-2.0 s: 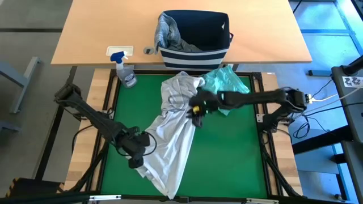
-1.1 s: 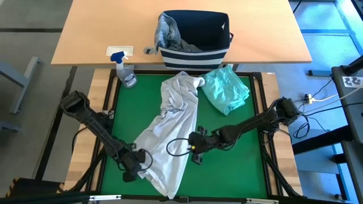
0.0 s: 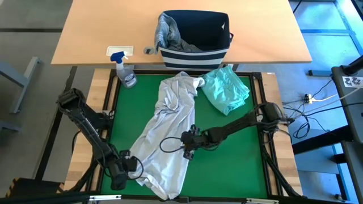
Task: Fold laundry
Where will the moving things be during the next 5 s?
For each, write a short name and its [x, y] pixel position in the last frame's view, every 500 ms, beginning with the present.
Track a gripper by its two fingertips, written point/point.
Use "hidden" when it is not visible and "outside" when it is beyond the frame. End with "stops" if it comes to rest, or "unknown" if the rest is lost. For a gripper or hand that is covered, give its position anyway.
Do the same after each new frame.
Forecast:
white shirt: [168, 137] [179, 126] [183, 128] [183, 128] [183, 128] [183, 129] [182, 129] [182, 131] [184, 142] [185, 144] [183, 128]
robot's left gripper: [129, 172]/[127, 179] [125, 169]/[125, 175] [153, 165]/[151, 171] [172, 174]/[171, 181] [166, 169]/[165, 176] [166, 174]/[165, 179] [165, 178]/[165, 178] [166, 180]/[166, 180] [168, 199]/[168, 199] [171, 191]/[171, 191] [165, 143]/[165, 143]
robot's right gripper: [181, 146]/[184, 138] [196, 123]/[197, 115] [202, 151]/[201, 141] [215, 171]/[215, 161] [214, 174]/[213, 163] [213, 180]/[210, 170] [209, 173]/[208, 164] [208, 167]/[208, 167] [219, 185]/[219, 185] [219, 181]/[219, 180] [213, 141]/[213, 141]

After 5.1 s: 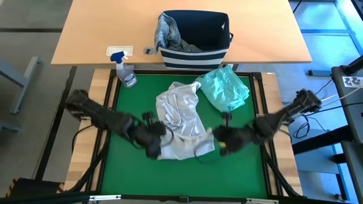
white shirt: [182, 125] [181, 117] [181, 108] [181, 107] [181, 107] [181, 107] [181, 107] [181, 107] [180, 107] [179, 109] [180, 117]
robot's left gripper: [162, 134]/[162, 134] [160, 101]/[160, 101] [160, 83]/[160, 83] [158, 79]/[160, 82] [167, 102]/[167, 107] [159, 125]/[160, 130] [162, 128]/[163, 132] [161, 131]/[162, 134] [158, 131]/[158, 131] [151, 132]/[151, 133] [157, 121]/[157, 125]
robot's right gripper: [211, 133]/[211, 133] [206, 96]/[206, 96] [203, 78]/[203, 78] [201, 77]/[204, 74] [193, 103]/[195, 98] [195, 129]/[196, 123] [196, 129]/[197, 123] [194, 127]/[196, 121] [199, 129]/[200, 124] [201, 128]/[201, 124] [194, 123]/[195, 119]

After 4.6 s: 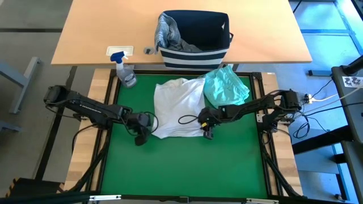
white shirt: [179, 109] [181, 119] [182, 129] [184, 137] [186, 139] [188, 138] [189, 136] stops
robot's left gripper: [150, 134]/[150, 135] [163, 118]/[164, 121] [162, 137]/[162, 138] [160, 158]/[160, 159] [171, 130]/[171, 132] [168, 110]/[169, 115] [164, 107]/[165, 111] [172, 109]/[172, 117] [177, 155]/[175, 165] [177, 161]/[175, 171] [175, 157]/[174, 166]
robot's right gripper: [201, 129]/[201, 125] [192, 121]/[192, 117] [192, 133]/[192, 129] [200, 158]/[199, 153] [204, 133]/[204, 128] [196, 112]/[197, 108] [197, 108]/[199, 104] [202, 126]/[202, 122] [215, 164]/[214, 159] [213, 167]/[211, 156] [210, 163]/[209, 151]

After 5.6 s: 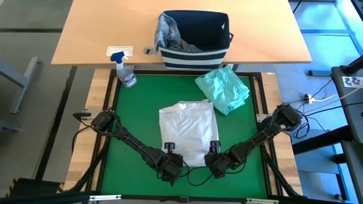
white shirt: [189, 135] [188, 139] [186, 150] [187, 157] [185, 151] [183, 146] [181, 146] stops
robot's left gripper: [175, 161]/[175, 161] [174, 164]/[174, 165] [172, 182]/[172, 183] [169, 182]/[169, 183] [166, 145]/[166, 145] [162, 137]/[163, 141] [170, 136]/[171, 142] [163, 144]/[165, 149] [165, 149]/[166, 154] [162, 159]/[162, 164] [165, 153]/[165, 159]
robot's right gripper: [209, 164]/[208, 153] [209, 162]/[209, 161] [215, 173]/[215, 173] [215, 169]/[215, 169] [203, 133]/[203, 133] [196, 119]/[198, 115] [187, 126]/[189, 119] [182, 133]/[183, 126] [181, 135]/[181, 128] [186, 155]/[184, 148] [191, 150]/[189, 142]

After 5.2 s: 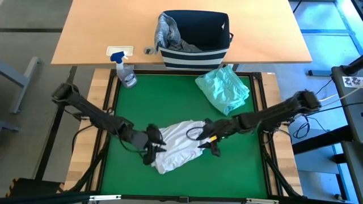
white shirt: [179, 146] [179, 146] [179, 146] [179, 147] [180, 147] [182, 146] [185, 144] [186, 143] stops
robot's left gripper: [166, 146]/[166, 151] [170, 127]/[173, 134] [169, 132]/[170, 138] [171, 136]/[171, 138] [172, 136]/[172, 137] [172, 134]/[172, 135] [175, 132]/[176, 134] [178, 126]/[179, 130] [178, 123]/[179, 128] stops
robot's right gripper: [197, 147]/[196, 140] [208, 165]/[208, 157] [204, 176]/[205, 169] [195, 172]/[199, 170] [185, 163]/[189, 164] [186, 163]/[192, 162] [203, 162]/[208, 158] [199, 165]/[207, 164] [193, 158]/[202, 160] [190, 147]/[198, 150] [189, 145]/[194, 147]

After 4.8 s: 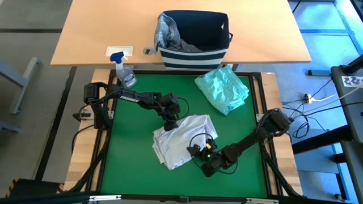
white shirt: [184, 141] [184, 141] [184, 141] [186, 140] [193, 138] [196, 137] [194, 139] stops
robot's left gripper: [177, 122]/[178, 127] [177, 122]/[178, 126] [177, 124]/[178, 129] [180, 130]/[179, 133] [185, 131]/[185, 132] [185, 129]/[186, 131] [186, 120]/[189, 122] [188, 118]/[190, 120] [187, 111]/[188, 113] [183, 111]/[187, 114] [184, 117]/[187, 119]
robot's right gripper: [188, 146]/[195, 149] [191, 146]/[192, 146] [190, 147]/[192, 147] [191, 147]/[192, 147] [207, 137]/[208, 137] [206, 141]/[207, 140] [206, 143]/[207, 142] stops

